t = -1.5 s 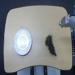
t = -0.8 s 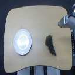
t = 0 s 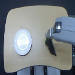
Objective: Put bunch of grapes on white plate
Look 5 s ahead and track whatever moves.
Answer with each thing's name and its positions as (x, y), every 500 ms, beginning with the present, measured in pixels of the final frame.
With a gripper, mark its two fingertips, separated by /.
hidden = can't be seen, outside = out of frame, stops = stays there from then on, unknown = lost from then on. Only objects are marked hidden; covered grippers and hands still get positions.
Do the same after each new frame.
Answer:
bunch of dark grapes: (51, 45) (51, 45) (51, 45) (51, 45) (51, 45) (51, 45) (50, 45) (50, 44) (49, 41) (48, 38) (41, 37)
grey robot gripper: (48, 38)/(58, 38) (47, 39)/(56, 40) (45, 41)/(54, 41) (44, 42)/(53, 42) (44, 42)/(52, 43) (45, 42)/(52, 43) (46, 43)/(51, 43) (47, 42)/(50, 42) (46, 39)/(49, 39) (45, 36)/(48, 36) (39, 35)/(42, 35)

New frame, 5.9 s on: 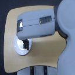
bunch of dark grapes: (25, 40) (20, 40) (16, 41) (16, 43) (19, 44) (22, 46) (23, 45) (23, 45) stops
white plate: (23, 42) (23, 42) (23, 42) (23, 42) (23, 43) (23, 44) stops
grey robot gripper: (23, 37)/(26, 37) (18, 37)/(21, 37) (14, 38)/(17, 38) (14, 41)/(17, 40) (17, 42)/(20, 42) (20, 44)/(23, 43) (21, 43)/(24, 43) (20, 42)/(26, 42) (19, 41)/(27, 41) (18, 40)/(27, 39) (15, 36)/(25, 35)

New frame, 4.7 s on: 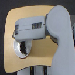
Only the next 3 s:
grey robot gripper: (17, 39)/(26, 39) (14, 33)/(24, 33) (11, 28)/(22, 28) (20, 25)/(31, 26) (33, 23)/(45, 24) (46, 20)/(57, 21) (54, 22)/(65, 23)

